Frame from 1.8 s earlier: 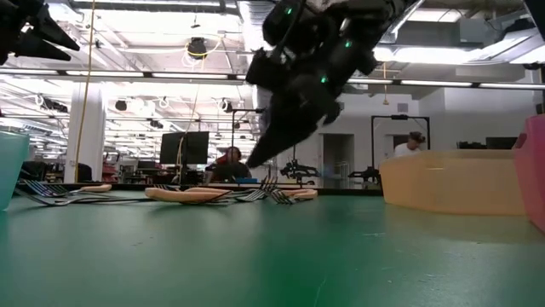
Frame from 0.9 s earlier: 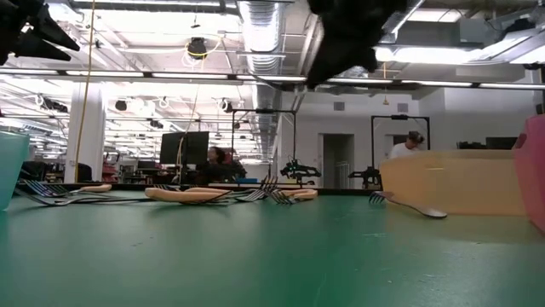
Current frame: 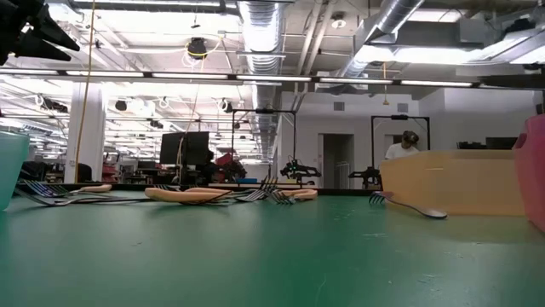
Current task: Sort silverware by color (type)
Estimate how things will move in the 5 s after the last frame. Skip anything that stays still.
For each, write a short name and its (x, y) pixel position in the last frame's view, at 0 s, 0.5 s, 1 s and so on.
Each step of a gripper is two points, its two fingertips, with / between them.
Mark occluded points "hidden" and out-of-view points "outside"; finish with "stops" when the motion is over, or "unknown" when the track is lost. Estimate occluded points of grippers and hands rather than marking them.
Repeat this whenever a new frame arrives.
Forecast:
robot's right gripper: outside outside outside outside outside (471, 56)/(466, 66) (313, 93)/(313, 96) (249, 135)/(251, 137) (182, 156)/(182, 153) (176, 185)/(172, 178) (182, 196)/(176, 191)

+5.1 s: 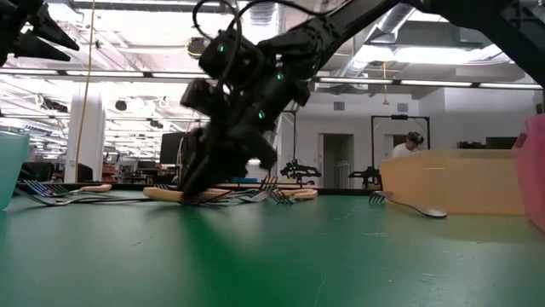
utensil with thick wooden handle: (199, 196) (201, 195) (168, 184) (158, 185) (165, 192) stops
wooden-handled fork: (295, 196) (295, 196) (295, 196) (295, 196) (296, 196) (297, 196) (298, 196) (298, 196) (299, 196) (306, 196) (264, 174)
robot's right gripper: (184, 200)/(178, 195) (187, 200)/(185, 198) (161, 169)/(161, 168) (115, 95)/(116, 95) (235, 179)/(236, 177) (288, 175)/(282, 174) (310, 182)/(298, 181) (301, 196)/(289, 193) (307, 208)/(296, 205) (300, 211)/(298, 210) (239, 173)/(238, 172)

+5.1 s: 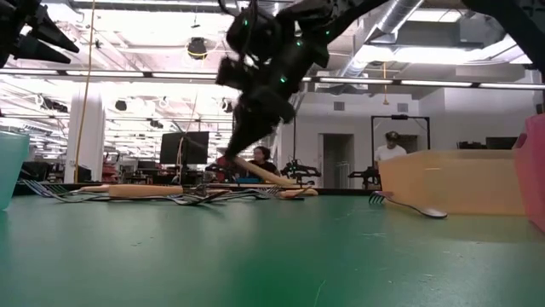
wooden-handled fork: (254, 169) (124, 44) hidden hidden hidden hidden hidden hidden hidden hidden hidden
robot's right gripper: (221, 157)/(221, 156) (103, 4)/(106, 6) outside outside outside outside outside outside outside outside outside

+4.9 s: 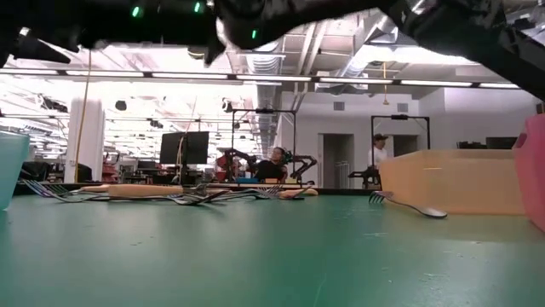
robot's right gripper: outside (143, 31)/(149, 36) (256, 27)/(258, 28) (320, 43)/(320, 47) (397, 38)/(396, 44) (359, 87)/(362, 95) (358, 126)/(338, 125) (408, 177)/(380, 179) (421, 192)/(396, 195) (420, 199)/(412, 200) (423, 197)/(423, 197)

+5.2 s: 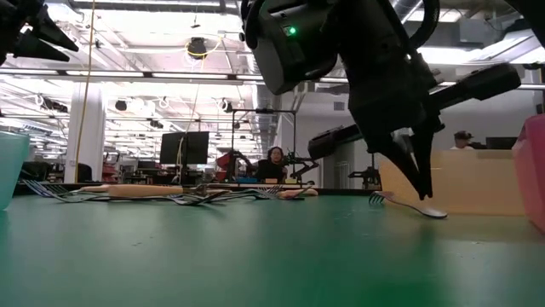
iridescent metal fork: (409, 206) (400, 203) (295, 198) (295, 198) (295, 198) (294, 198) (292, 197) (290, 196) (247, 130) (298, 78) (370, 71)
robot's right gripper: (432, 196)/(432, 196) (414, 215)/(413, 215) (310, 166)/(308, 165) (294, 110)/(289, 111) (309, 155)/(289, 154) (309, 186)/(290, 182) (312, 207)/(303, 205) (304, 202)/(303, 202) (263, 138)/(263, 138) (308, 83)/(308, 83) (373, 59)/(373, 59)

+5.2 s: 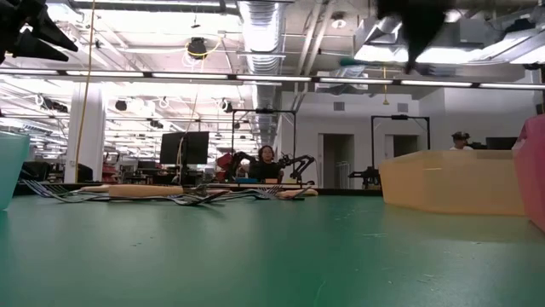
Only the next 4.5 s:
iridescent metal fork: (399, 67) (462, 116) (480, 146) (481, 152) hidden hidden hidden hidden hidden hidden
robot's right gripper: (407, 73)/(407, 74) (480, 123)/(480, 123) (501, 159)/(501, 159) (494, 158)/(494, 158) (524, 180)/(523, 180) (528, 198)/(527, 197) (517, 202)/(515, 200) (519, 203)/(513, 199) (512, 199)/(504, 194) (485, 183)/(479, 179)

